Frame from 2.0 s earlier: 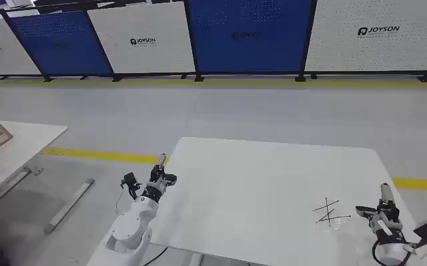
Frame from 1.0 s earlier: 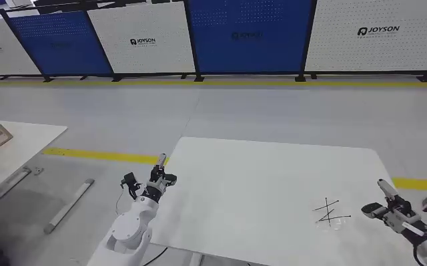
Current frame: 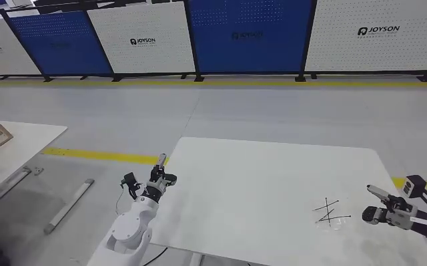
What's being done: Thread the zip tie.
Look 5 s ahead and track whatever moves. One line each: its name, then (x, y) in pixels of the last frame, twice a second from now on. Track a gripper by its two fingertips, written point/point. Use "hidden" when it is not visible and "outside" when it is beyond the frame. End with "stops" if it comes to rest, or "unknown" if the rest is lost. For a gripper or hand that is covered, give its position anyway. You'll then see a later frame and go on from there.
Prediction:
robot's right gripper: (369, 186)/(362, 214) (340, 193)/(343, 219) (339, 193)/(342, 220) (352, 187)/(355, 216) (348, 186)/(356, 217) (346, 196)/(359, 218) (342, 200)/(357, 220) (336, 204)/(351, 221) (339, 204)/(354, 222) (342, 211)/(349, 220) (343, 212)/(348, 218)

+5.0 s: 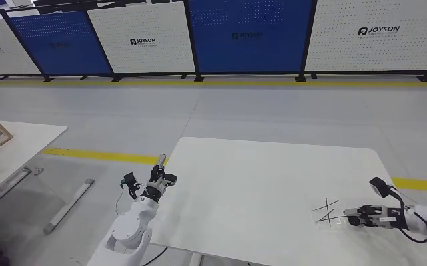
black zip tie: (335, 217) (335, 216) (331, 209) (320, 205) (315, 203) (315, 203) (310, 203) (292, 205) (286, 187) (276, 173) (276, 173)
robot's left gripper: (172, 174)/(164, 152) (172, 174)/(164, 152) (172, 174)/(164, 152) (172, 174)/(164, 152) (172, 174)/(164, 152) (189, 180)/(181, 154) (200, 193)/(195, 163) (200, 193)/(195, 163) (200, 193)/(195, 163) (200, 193)/(195, 163) (216, 196)/(209, 164)
robot's right gripper: (343, 212)/(348, 218) (345, 212)/(345, 212) (339, 205)/(339, 205) (334, 200)/(334, 201) (326, 200)/(326, 200) (326, 200)/(326, 200) (326, 198)/(326, 198) (303, 205)/(303, 205) (297, 182)/(296, 182) (284, 171)/(284, 172) (284, 171)/(284, 172)

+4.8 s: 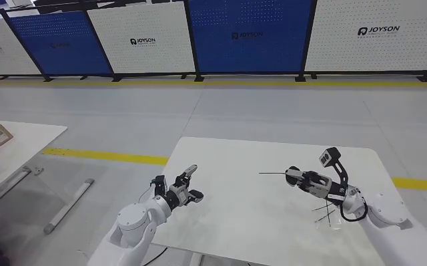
black zip tie: (276, 173) (276, 173) (260, 186) (256, 186) (236, 186) stops
robot's left gripper: (201, 193)/(196, 163) (231, 206)/(232, 177) (227, 194)/(222, 166) (227, 198)/(224, 169) (231, 192)/(226, 167) (232, 188)/(225, 162) (233, 186)/(228, 162) (237, 189)/(232, 167) (239, 180)/(239, 180) stops
robot's right gripper: (284, 171)/(284, 172) (284, 171)/(284, 172) (268, 183)/(268, 183) (263, 183)/(263, 183) (244, 184)/(244, 184) stops

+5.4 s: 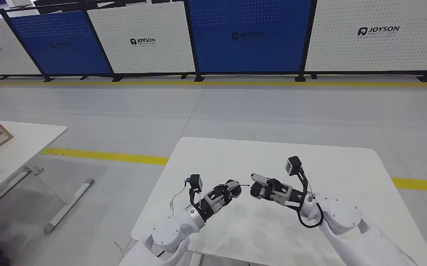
black zip tie: (235, 186) (232, 184) (228, 169) (225, 156) (229, 165) (227, 166) (223, 154) (221, 146) (226, 158) (229, 163) (229, 163)
robot's left gripper: (239, 181)/(239, 181) (236, 179)/(236, 178) (236, 172)/(236, 172) (226, 150)/(226, 149) (234, 163)/(234, 162) (232, 165)/(232, 164) (222, 134)/(222, 134) (228, 146)/(228, 146) (234, 167)/(234, 167) (234, 156)/(234, 156) (231, 155)/(231, 154)
robot's right gripper: (252, 175)/(251, 187) (293, 174)/(279, 192) stops

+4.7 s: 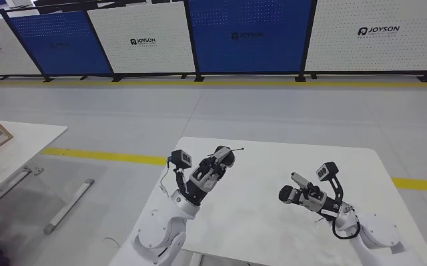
black zip tie: (226, 152) (230, 170) (233, 179) (237, 187) (245, 193) stops
robot's left gripper: (230, 146)/(230, 146) (235, 167)/(235, 167) (237, 174)/(237, 174) (245, 188)/(245, 187) (250, 190)/(251, 189) stops
robot's right gripper: (293, 174)/(279, 192) (293, 174)/(279, 192) (293, 174)/(279, 192) (293, 174)/(279, 192) (293, 174)/(279, 192) (296, 172)/(287, 191) (323, 156)/(317, 180) (313, 170)/(323, 190) (306, 184)/(331, 198) (301, 191)/(334, 203) (300, 192)/(334, 204)

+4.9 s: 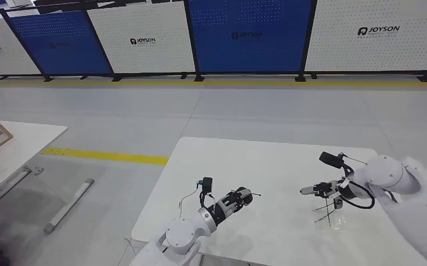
black zip tie: (328, 212) (328, 212) (328, 212) (328, 212) (328, 212) (328, 212) (328, 212) (328, 212) (327, 211) (326, 205) (324, 197)
robot's right gripper: (300, 191)/(333, 203) (304, 193)/(337, 205) (311, 200)/(345, 207) (319, 206)/(342, 211) (321, 210)/(339, 213) (322, 211)/(335, 213) (320, 211)/(332, 213) (321, 211)/(330, 212) (325, 211)/(325, 211) (323, 205)/(324, 205) (322, 195)/(323, 195)

